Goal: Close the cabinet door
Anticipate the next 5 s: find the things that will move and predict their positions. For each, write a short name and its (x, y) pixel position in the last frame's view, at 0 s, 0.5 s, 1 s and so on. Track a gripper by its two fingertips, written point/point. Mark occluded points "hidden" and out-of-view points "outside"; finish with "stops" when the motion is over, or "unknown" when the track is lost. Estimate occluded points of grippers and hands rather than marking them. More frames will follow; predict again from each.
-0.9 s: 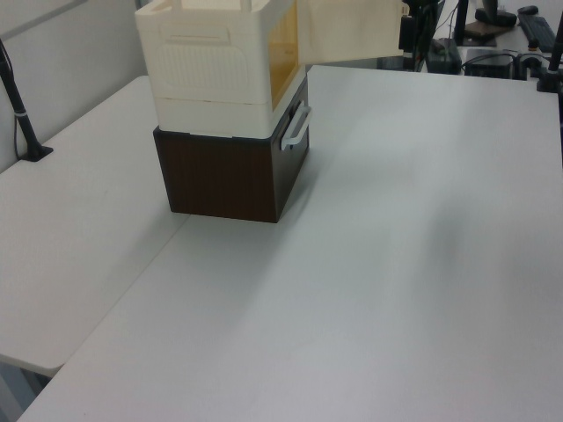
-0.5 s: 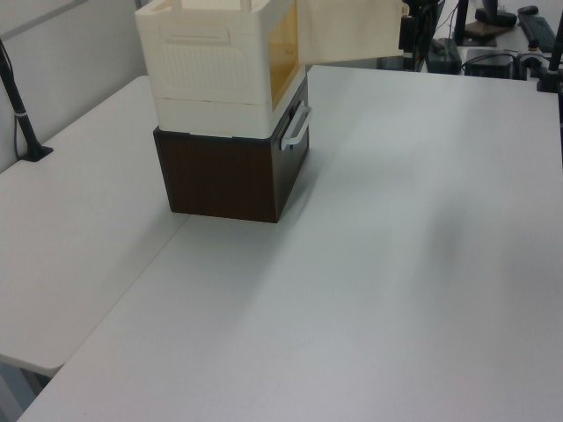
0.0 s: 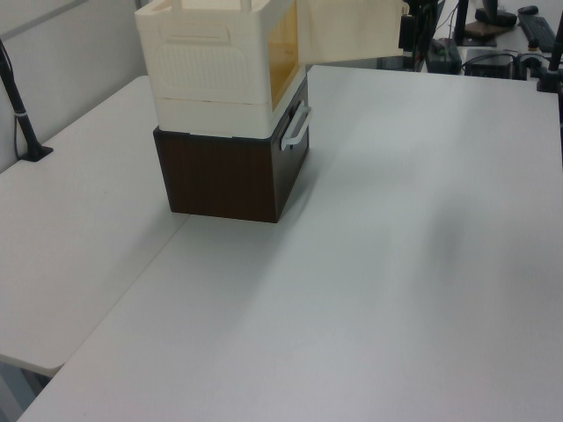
cream cabinet door: (359, 24) (359, 24) (359, 24) (359, 24) (359, 24) (359, 24) (359, 24) (356, 34) (336, 45) (306, 54) (292, 53)
gripper: (423, 51)/(409, 68) (421, 42)/(407, 58) (418, 34)/(406, 50) outside/(402, 9) outside outside outside outside (389, 8)/(371, 17) (325, 31)/(310, 43) (293, 32)/(277, 45)

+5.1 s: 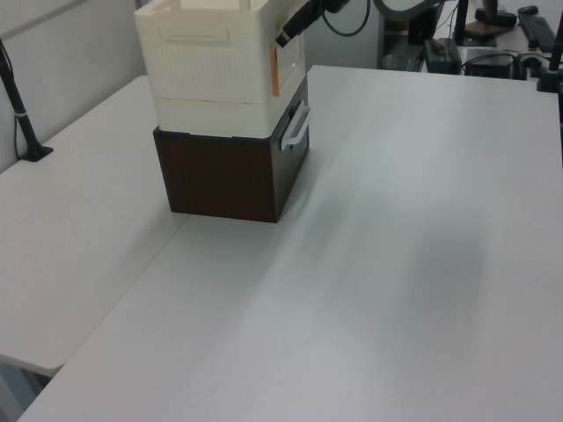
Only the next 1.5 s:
gripper: (293, 32)/(277, 45) (308, 53)/(295, 68) (362, 73)/(354, 91) (411, 59)/(402, 77)

